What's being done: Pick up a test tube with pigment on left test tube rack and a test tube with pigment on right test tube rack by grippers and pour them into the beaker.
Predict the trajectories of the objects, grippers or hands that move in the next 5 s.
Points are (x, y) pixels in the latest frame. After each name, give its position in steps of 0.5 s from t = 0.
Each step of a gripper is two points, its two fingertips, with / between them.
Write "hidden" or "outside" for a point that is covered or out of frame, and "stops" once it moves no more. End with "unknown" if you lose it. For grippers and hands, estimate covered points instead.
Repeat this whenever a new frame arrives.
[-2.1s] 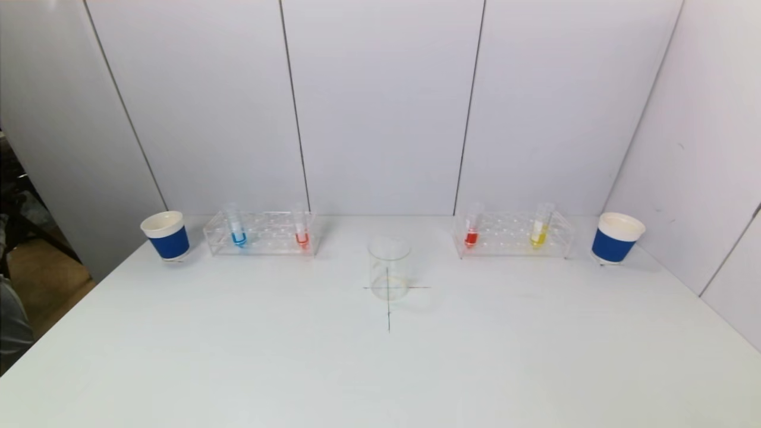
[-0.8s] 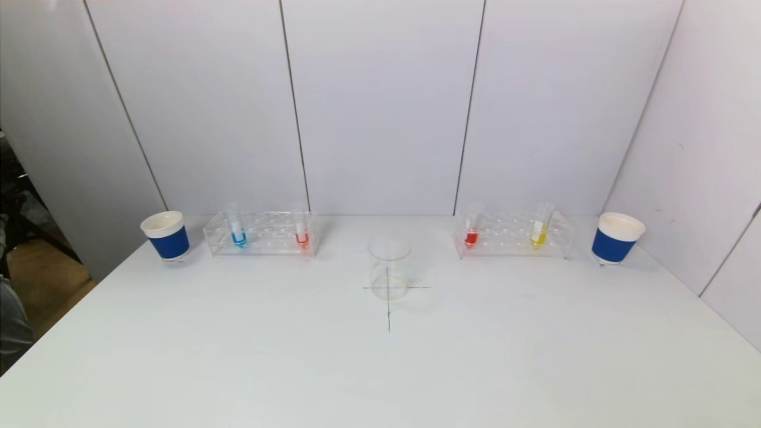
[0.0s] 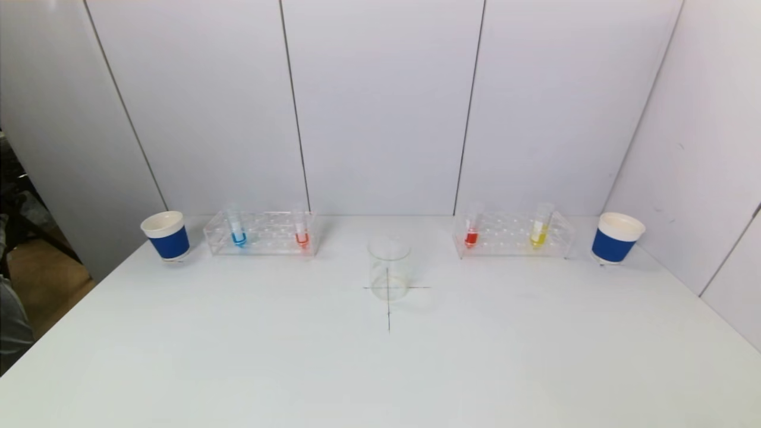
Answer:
robot's left gripper: outside outside/(63, 308) (96, 252)/(166, 261) (154, 235)/(213, 241) (207, 244)/(258, 250) (230, 238)/(278, 243) (246, 227)/(293, 231) (256, 216)/(302, 219) (263, 210)/(308, 212) (269, 212)/(313, 214) (279, 214)/(322, 216)

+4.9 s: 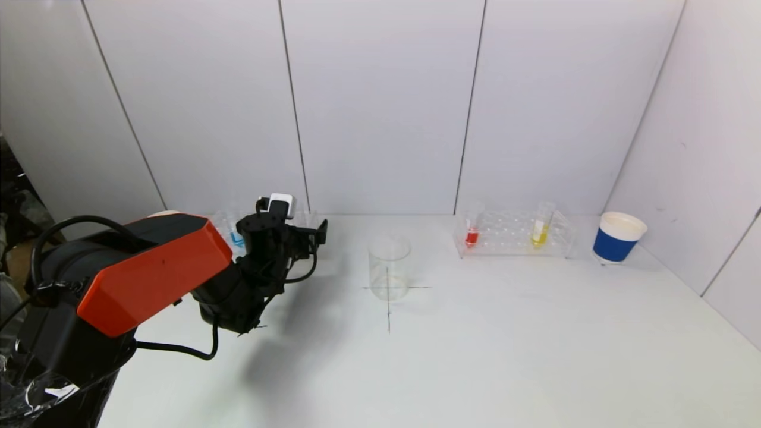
robot's left gripper: (279, 214)/(321, 217) (280, 213)/(322, 215) (279, 213)/(322, 215) (279, 212)/(321, 214) (282, 212)/(318, 214) (292, 213)/(308, 213) (292, 212)/(308, 213) (291, 211)/(307, 212) (289, 207)/(306, 207) stops

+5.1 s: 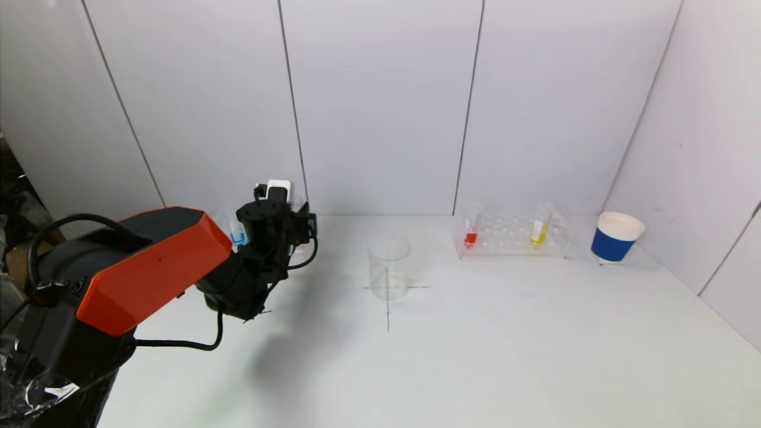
test tube with orange-red pigment: (298, 220) (298, 218) (297, 218) (297, 218) (295, 213) (285, 194) (278, 165) (280, 146) (295, 142) (310, 148) (322, 156)
robot's left gripper: (290, 197)/(300, 197) (289, 196)/(299, 196) (289, 196)/(299, 196) (289, 197)/(299, 197) (287, 194)/(297, 194) (276, 173)/(287, 174) (268, 141)/(279, 141) (271, 118)/(283, 119) (292, 108)/(303, 109) (310, 118)/(320, 121) (328, 135)/(334, 141)

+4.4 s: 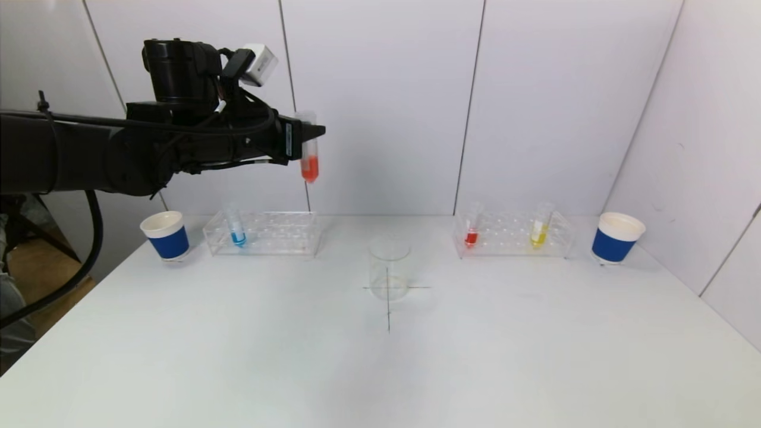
test tube with orange-red pigment: (308, 146) (320, 155) (332, 163) (342, 178) (355, 188) (368, 196) (374, 208) stops
robot's left gripper: (308, 116)/(318, 118) (325, 134)/(332, 140) (337, 136)/(342, 144) (351, 160)/(354, 171) (365, 171)/(367, 183) (382, 185)/(383, 198) (388, 197)/(388, 209) (387, 201)/(387, 213) (387, 203)/(386, 214) (388, 203)/(387, 213) (393, 202)/(392, 212)

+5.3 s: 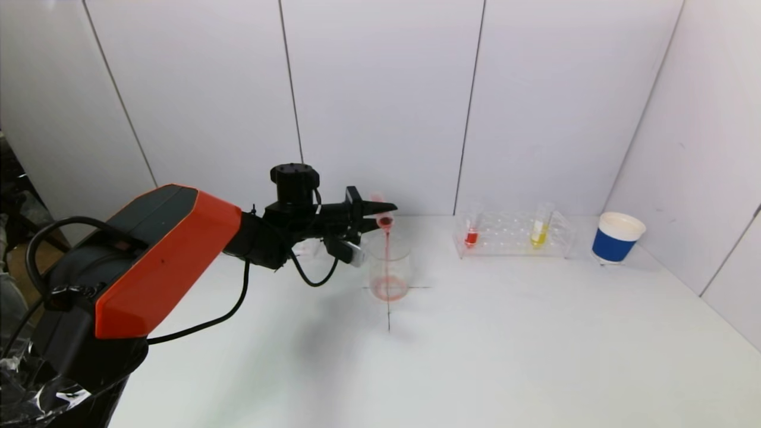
test tube with orange-red pigment: (382, 210) (381, 209) (381, 207) (382, 205) (382, 204) (377, 190) (326, 158) (253, 142) (171, 140) (128, 154) (128, 175)
robot's left gripper: (395, 203)/(393, 212) (394, 203)/(392, 212) (394, 200)/(392, 209) (395, 200)/(393, 209) (396, 200)/(393, 209) (391, 182)/(389, 192) (331, 129)/(336, 140) (263, 126)/(272, 132) (159, 112)/(173, 113) (119, 122)/(133, 122) (120, 152)/(133, 151)

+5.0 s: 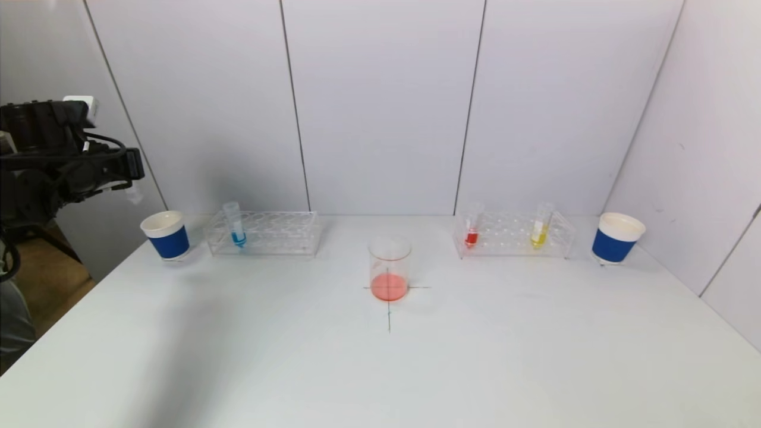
test tube with orange-red pigment: (128, 175) (150, 198) (158, 212) (161, 218) (162, 220) (163, 222) (168, 227) stops
robot's left gripper: (120, 152)/(133, 151) (135, 173)/(147, 173) (146, 187)/(157, 186) (150, 195)/(161, 194) (149, 196)/(160, 195) (143, 195)/(161, 193) (127, 194)/(174, 190) (114, 179)/(168, 176) (71, 163)/(142, 166) outside/(80, 213) outside/(35, 361)

